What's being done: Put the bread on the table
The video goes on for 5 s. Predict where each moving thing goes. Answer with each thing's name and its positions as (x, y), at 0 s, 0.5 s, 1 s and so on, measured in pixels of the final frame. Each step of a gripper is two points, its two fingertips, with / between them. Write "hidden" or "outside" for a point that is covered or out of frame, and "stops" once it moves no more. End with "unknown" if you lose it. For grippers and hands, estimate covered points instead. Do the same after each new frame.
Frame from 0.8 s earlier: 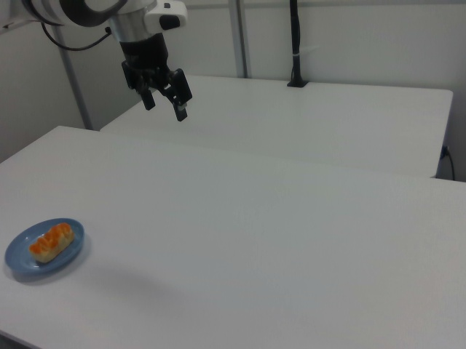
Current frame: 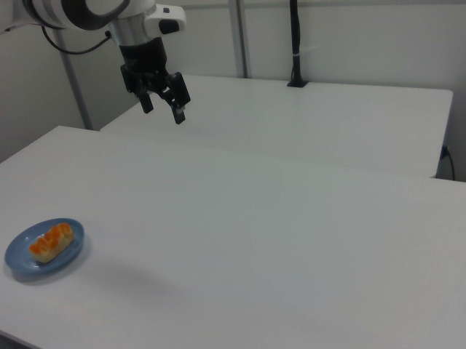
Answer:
orange-topped bread roll: (52, 243) (52, 243) (52, 243) (52, 243) (51, 243) (50, 243) (50, 243) (83, 231) (129, 215) (164, 219) (192, 239)
gripper: (179, 122)/(150, 113) (179, 123)/(150, 114) (151, 141)/(121, 134) (105, 181)/(74, 175) (81, 213)/(53, 205) (66, 233)/(41, 224) (61, 241)/(49, 237) (65, 218)/(53, 215) (135, 198)/(122, 195) (189, 222)/(176, 218) (203, 237)/(189, 234)

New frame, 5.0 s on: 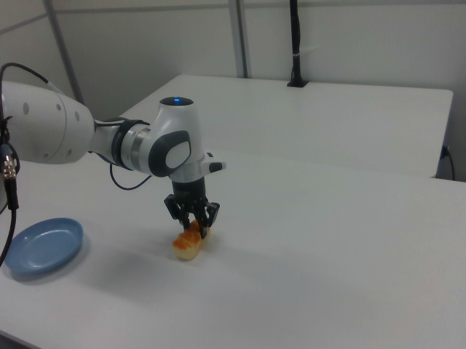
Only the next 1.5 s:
gripper: (203, 237)/(189, 234) (220, 213)/(191, 205) (201, 156)/(174, 147) (166, 124)/(139, 114)

